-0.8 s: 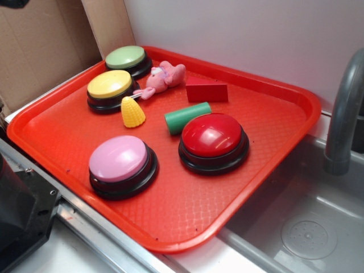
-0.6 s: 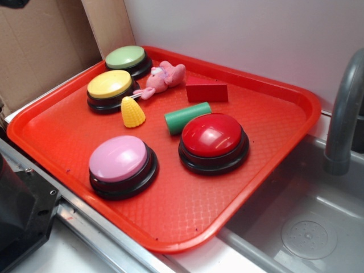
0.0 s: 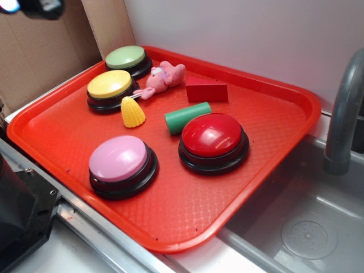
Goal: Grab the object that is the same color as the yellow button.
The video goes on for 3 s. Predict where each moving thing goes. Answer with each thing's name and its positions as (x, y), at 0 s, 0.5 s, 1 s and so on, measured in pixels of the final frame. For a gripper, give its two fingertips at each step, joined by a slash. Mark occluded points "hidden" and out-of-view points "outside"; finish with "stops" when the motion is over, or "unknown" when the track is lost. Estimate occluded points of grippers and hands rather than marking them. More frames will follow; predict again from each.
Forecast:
yellow toy corn: (133, 113) (133, 113) (133, 113) (133, 113) (134, 112) (136, 105) (136, 85)
robot's right gripper: (16, 15)/(52, 18) (61, 45)/(108, 44) (103, 88)/(149, 79) (115, 115)/(157, 107) (116, 127)/(156, 119) (122, 125)/(151, 121) (130, 73)/(158, 79)

